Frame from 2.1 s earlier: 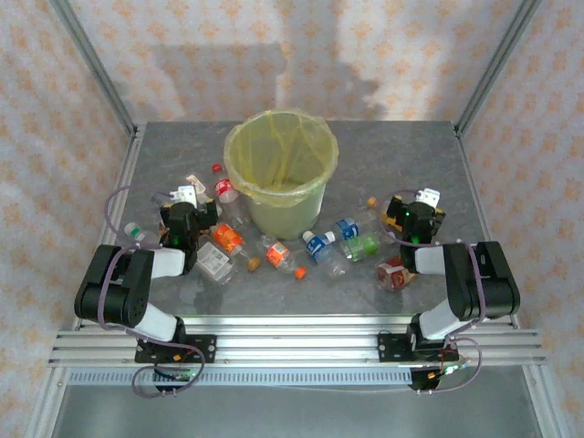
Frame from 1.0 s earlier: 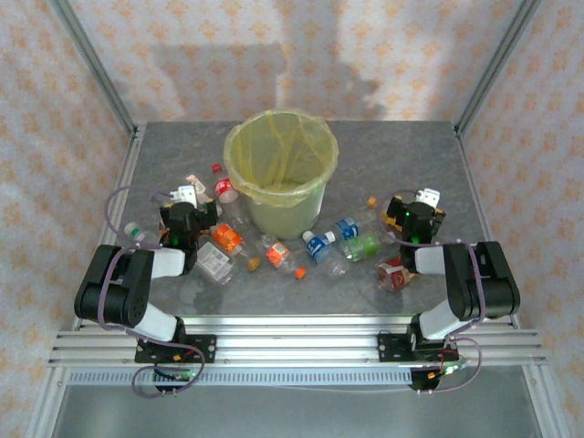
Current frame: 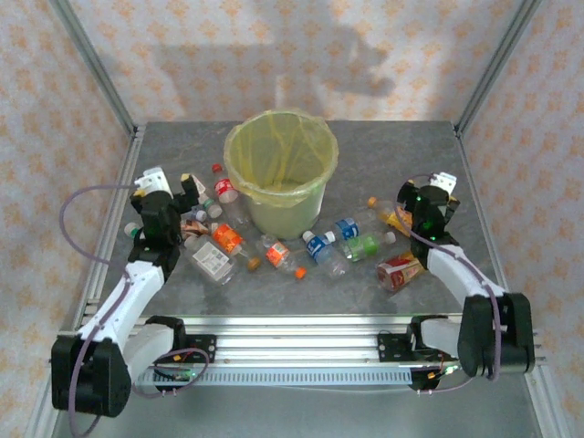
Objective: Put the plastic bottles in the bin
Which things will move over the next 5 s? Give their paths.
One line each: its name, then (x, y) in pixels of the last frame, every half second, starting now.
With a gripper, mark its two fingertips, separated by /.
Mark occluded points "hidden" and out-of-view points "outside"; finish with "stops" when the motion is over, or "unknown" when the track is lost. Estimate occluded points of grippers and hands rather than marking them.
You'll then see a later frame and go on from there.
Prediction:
clear bottle with teal mark and white cap: (151, 243) (151, 243) (151, 243) (151, 243) hidden hidden hidden hidden hidden (143, 175) (194, 163)
robot's left gripper: (147, 188)/(182, 177) (127, 201)/(162, 181) (131, 233)/(162, 210) (133, 261)/(158, 236) (138, 262)/(162, 236) (141, 270)/(162, 244) (142, 270)/(162, 244) (145, 261)/(157, 244) (134, 250)/(146, 231) (143, 216)/(159, 199) (187, 165)/(208, 155)
robot's right gripper: (413, 183)/(444, 196) (427, 188)/(458, 207) (430, 195)/(460, 216) (428, 198)/(457, 220) stops

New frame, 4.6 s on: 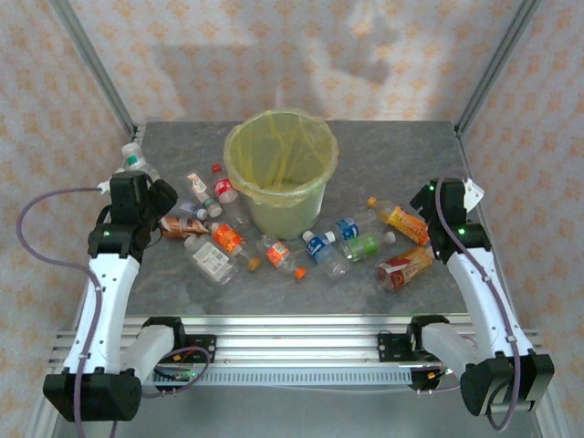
clear bottle with teal mark and white cap: (143, 175) (206, 159) (269, 144) (287, 145) (290, 155) (291, 166) (290, 172) (286, 183) hidden hidden hidden
robot's left gripper: (147, 207)/(164, 191) (201, 158)/(223, 150) (258, 153)/(280, 158) (261, 154)/(282, 161) (265, 162)/(283, 173) (264, 174)/(281, 185) (263, 178)/(280, 189) (259, 176)/(282, 191) (245, 149)/(278, 165) (220, 141)/(259, 153) (183, 151)/(227, 153)
robot's right gripper: (429, 197)/(458, 220) (431, 195)/(459, 220) (431, 197)/(460, 222) (431, 198)/(460, 223) (431, 201)/(459, 225) (431, 204)/(459, 229) (430, 204)/(459, 229) (431, 206)/(459, 231) (432, 206)/(460, 230) (429, 207)/(459, 231) (410, 237)/(438, 262)

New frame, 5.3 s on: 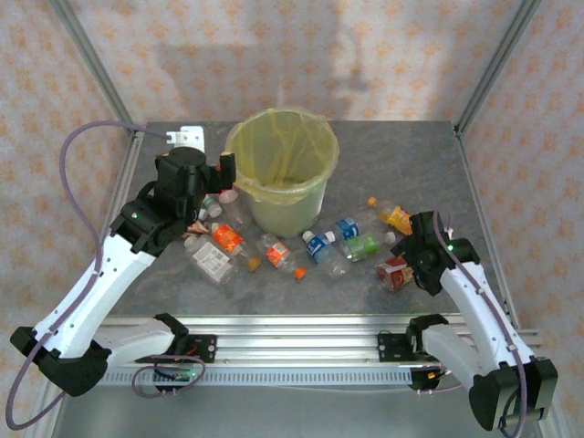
tea bottle with red and gold label: (406, 267) (406, 267) (404, 265) (406, 265) (410, 261) (421, 240) (425, 193) (364, 127) (290, 112) (279, 150) (278, 164)
robot's left gripper: (180, 155)/(223, 154) (180, 154)/(224, 152) (182, 154)/(225, 153) (184, 155)/(227, 153) (184, 155)/(226, 153) (182, 155)/(224, 152) (178, 158)/(219, 151) (161, 166)/(202, 154) (161, 172)/(199, 157) (150, 178)/(187, 158) (147, 181)/(184, 160)
robot's right gripper: (403, 254)/(428, 280) (394, 253)/(415, 279) (391, 255)/(411, 279) (389, 258)/(409, 281) (397, 259)/(412, 277) (410, 235)/(426, 254) (412, 191)/(431, 207) (348, 133)/(372, 141) (278, 125)/(303, 123) (269, 154)/(292, 150) (271, 174)/(292, 167)

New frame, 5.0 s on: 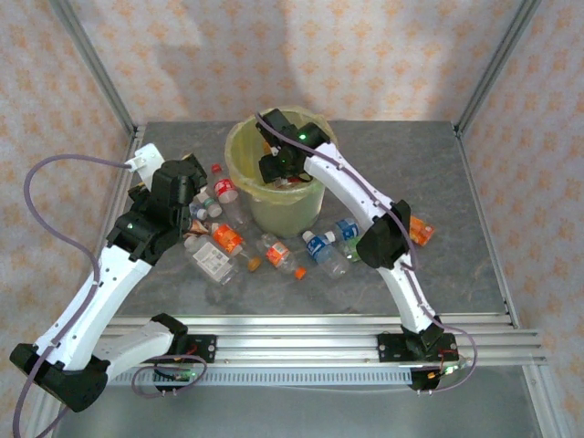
tea bottle with red and gold label: (278, 164) (278, 172) (278, 175) hidden (288, 183) stops
robot's right gripper: (271, 174)/(292, 167) (272, 185)/(292, 177) (274, 189)/(293, 181) (268, 183)/(297, 170) (267, 166)/(298, 154) (285, 116)/(325, 107) (337, 124)/(382, 120) (402, 160)/(444, 172) (404, 210)/(438, 228) (382, 236)/(407, 260) (366, 234)/(389, 258)

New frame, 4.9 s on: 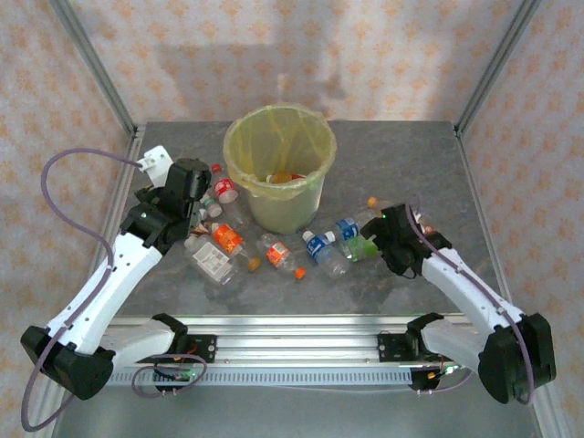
bottle with light green label: (366, 245) (366, 245) (367, 245) (371, 247) (375, 250) (376, 249) (379, 237) (383, 210) (388, 183) (337, 144) (303, 129)
robot's right gripper: (369, 232)/(391, 257) (358, 235)/(381, 258) (357, 237)/(377, 256) (362, 238)/(383, 256) (362, 242)/(385, 261) (363, 247)/(386, 263) (370, 249)/(382, 258) (378, 232)/(393, 241) (378, 184)/(393, 192) (334, 134)/(349, 140) (281, 132)/(297, 133)

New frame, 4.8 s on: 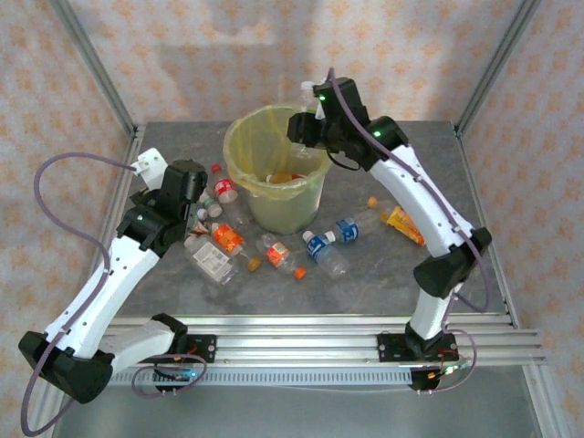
bottle with light green label: (307, 121) (297, 141) (292, 159) (294, 167) hidden (308, 172) stops
robot's left gripper: (146, 189)/(182, 167) (146, 190)/(182, 169) (148, 191)/(183, 170) (148, 199)/(179, 177) (154, 212)/(181, 188) (161, 226)/(188, 203) (172, 244)/(198, 221) (184, 262)/(208, 239) (194, 265)/(219, 244) stops
robot's right gripper: (294, 128)/(310, 130) (275, 149)/(291, 148) (279, 168)/(294, 165) (287, 174)/(304, 170) (294, 174)/(314, 169) (287, 174)/(316, 167) (282, 154)/(315, 148) (292, 136)/(329, 130) (315, 140)/(353, 138) stops

